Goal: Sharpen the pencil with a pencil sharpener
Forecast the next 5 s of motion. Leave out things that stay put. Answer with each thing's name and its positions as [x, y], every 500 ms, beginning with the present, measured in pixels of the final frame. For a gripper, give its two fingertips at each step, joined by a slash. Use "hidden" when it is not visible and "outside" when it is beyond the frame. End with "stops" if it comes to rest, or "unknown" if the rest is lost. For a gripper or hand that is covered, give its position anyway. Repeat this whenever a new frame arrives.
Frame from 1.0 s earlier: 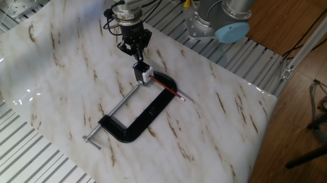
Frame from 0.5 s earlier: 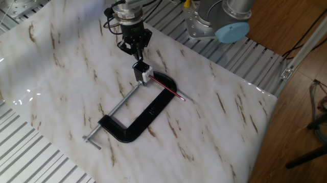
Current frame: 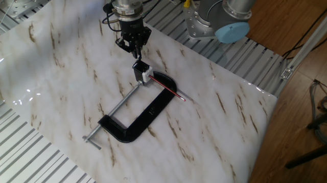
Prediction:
gripper: [135, 57]/[135, 57] [133, 54]/[133, 54] [134, 57]/[134, 57] [132, 62]/[132, 62] [129, 66]/[129, 66] [129, 68]/[129, 68] [130, 70]/[129, 70] [131, 72]/[131, 72] [132, 71]/[132, 71] [135, 72]/[135, 72] [138, 72]/[138, 72]

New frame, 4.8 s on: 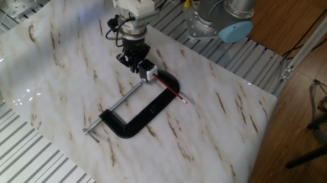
gripper: [138, 73]/[137, 73] [138, 71]/[138, 71] [140, 71]/[139, 71] [141, 69]/[141, 70] [143, 66]/[140, 68] [145, 67]/[136, 72] [145, 63]/[135, 69] [144, 55]/[133, 60] [140, 42]/[128, 45] [139, 41]/[131, 41] [136, 51]/[135, 51]

